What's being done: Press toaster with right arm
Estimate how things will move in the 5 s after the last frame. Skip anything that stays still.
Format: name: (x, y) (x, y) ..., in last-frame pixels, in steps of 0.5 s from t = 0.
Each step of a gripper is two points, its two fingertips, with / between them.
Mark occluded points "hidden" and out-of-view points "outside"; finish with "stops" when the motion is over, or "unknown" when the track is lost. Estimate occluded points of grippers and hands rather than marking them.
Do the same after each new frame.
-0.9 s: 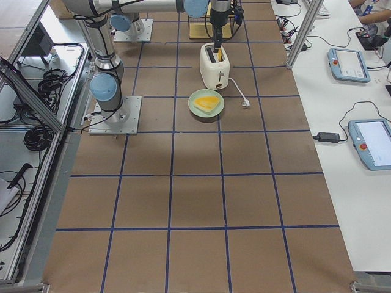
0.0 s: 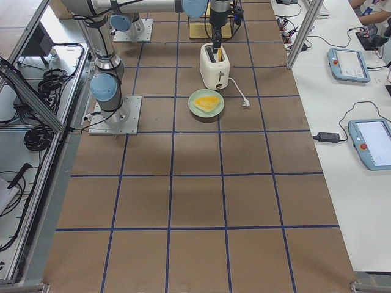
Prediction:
toaster lever: (221, 74) (221, 74) (221, 74) (221, 74) (221, 74) (221, 74) (221, 76) (221, 80) (221, 82) stops
robot gripper: (216, 53)/(216, 52) (217, 52)/(218, 52) (219, 52)/(220, 51) (221, 54)/(222, 53) (222, 61)/(224, 61) (224, 69)/(226, 69) (223, 76)/(225, 76) (220, 80)/(222, 80) stops

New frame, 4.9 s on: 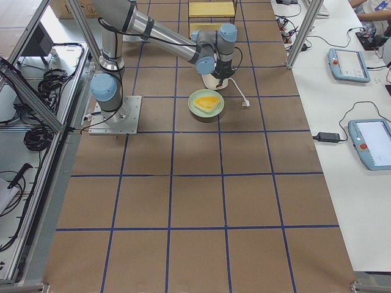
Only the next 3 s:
toaster lever: (221, 85) (221, 80) (221, 75) stops
robot gripper: (219, 85)/(221, 85) (221, 73)/(223, 73) (222, 61)/(224, 61) (219, 54)/(220, 54) (215, 48)/(215, 48) (213, 49)/(213, 49) (213, 53)/(213, 53)

